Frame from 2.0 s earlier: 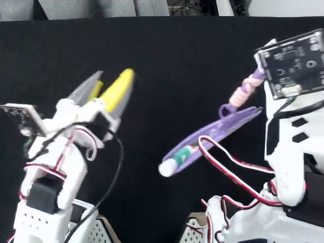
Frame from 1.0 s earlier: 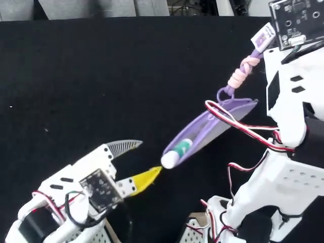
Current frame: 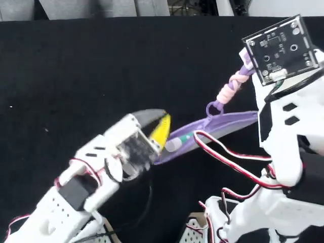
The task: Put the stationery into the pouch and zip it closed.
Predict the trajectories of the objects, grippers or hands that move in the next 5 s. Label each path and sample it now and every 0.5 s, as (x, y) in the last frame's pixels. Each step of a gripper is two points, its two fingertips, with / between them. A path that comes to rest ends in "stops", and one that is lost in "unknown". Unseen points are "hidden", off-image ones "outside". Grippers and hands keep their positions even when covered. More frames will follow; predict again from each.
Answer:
purple translucent zipper pouch: (207, 136) (207, 132) (204, 125) (205, 126) (203, 125) (202, 124) stops
green and white glue stick: (181, 141) (182, 137) (176, 129) (180, 133) (178, 132) (176, 130) stops
left gripper: (165, 112)/(169, 114) (118, 110)/(126, 112) (129, 165)/(135, 171) (125, 192)/(130, 198) (123, 184)/(128, 190) (121, 175)/(125, 181) (114, 166)/(119, 173) stops
right gripper: (270, 68)/(276, 68) (277, 60)/(283, 60) (274, 57)/(280, 57) stops

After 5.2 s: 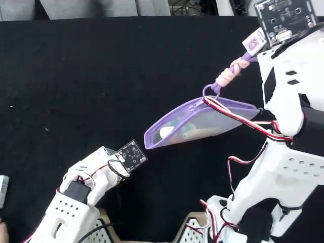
small pale rectangular eraser: (3, 191) (2, 189) (2, 189) (2, 189) hidden hidden hidden hidden hidden (70, 77) (164, 123)
left gripper: (112, 165)/(118, 171) (112, 165)/(118, 171) (111, 164)/(118, 170) (91, 156)/(104, 162) (27, 147)/(45, 148) (0, 173)/(7, 170) (0, 184)/(5, 182) (1, 174)/(6, 171) (14, 127)/(29, 127) (62, 81)/(84, 78) (157, 116)/(175, 125)

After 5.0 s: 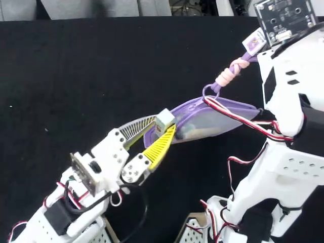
purple translucent zipper pouch: (200, 123) (200, 121) (208, 117) (216, 112) (224, 107) (232, 102) (240, 98) (246, 96) (242, 105) (205, 79) (184, 78)
green and white glue stick: (174, 129) (174, 128) (185, 125) (195, 123) (206, 120) (216, 118) (226, 116) (232, 117) (224, 127) (195, 97) (184, 90)
small pale rectangular eraser: (164, 123) (155, 113) hidden hidden hidden hidden hidden (236, 110) (231, 123) (196, 90) (179, 84)
left gripper: (157, 116)/(175, 125) (150, 107)/(167, 113) (166, 97)/(184, 104) (181, 88)/(201, 95) (190, 83)/(210, 90) (168, 97)/(190, 105) (146, 112)/(170, 120) (128, 122)/(152, 129) (120, 115)/(144, 121) (110, 113)/(135, 117) (114, 113)/(140, 118)
right gripper: (274, 57)/(280, 57) (274, 57)/(280, 57) (281, 51)/(287, 51) (288, 46)/(294, 46) (294, 42)/(300, 42) outside outside outside outside (254, 8)/(260, 8) (233, 11)/(239, 10)

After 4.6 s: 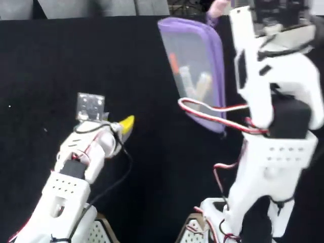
purple translucent zipper pouch: (196, 72) (181, 79) (165, 86) (155, 90) (154, 91) (154, 88) (146, 99) (128, 120) (119, 125) (124, 129) (123, 125)
green and white glue stick: (188, 89) (183, 91) (178, 93) (174, 94) (174, 93) (172, 92) (159, 109) (134, 137) (125, 142) (132, 150) (134, 153)
small pale rectangular eraser: (187, 81) (178, 84) (168, 88) (163, 90) (162, 89) (161, 88) (151, 104) (138, 131) hidden (126, 142) (127, 143)
left gripper: (108, 113)/(134, 116) (116, 113)/(141, 119) (123, 114)/(149, 122) (128, 107)/(153, 115) (128, 91)/(151, 94) (130, 85)/(146, 86) (130, 89)/(140, 90) (120, 99)/(129, 102) (111, 99)/(119, 102) (110, 102)/(120, 104) (110, 98)/(119, 100)
right gripper: (254, 8)/(260, 8) (228, 12)/(234, 11) (202, 16)/(208, 15) (186, 19)/(192, 18) (184, 21)/(190, 20) (192, 16)/(198, 14) (215, 9)/(221, 8) (240, 9)/(246, 9) (233, 23)/(239, 23) (224, 43)/(229, 43) (222, 49)/(228, 49)

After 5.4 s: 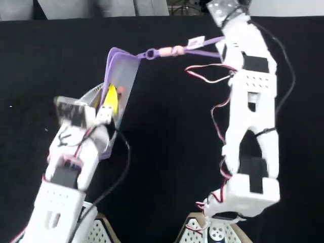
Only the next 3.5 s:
purple translucent zipper pouch: (115, 101) (128, 105) (114, 102) stops
green and white glue stick: hidden (123, 131) (116, 116) stops
small pale rectangular eraser: hidden (119, 120) (114, 107) stops
left gripper: (105, 83)/(112, 85) (124, 84)/(135, 87) (58, 63)/(87, 63) (47, 105)/(78, 96) (51, 120)/(57, 118) (67, 139)/(75, 139) (76, 152)/(84, 155) (75, 158)/(82, 160)
right gripper: (225, 48)/(230, 48) (213, 57)/(218, 56) (181, 89)/(188, 85) (178, 76)/(201, 47) (200, 71)/(247, 43) (211, 114)/(237, 99) (217, 144)/(229, 140) (219, 157)/(225, 157)

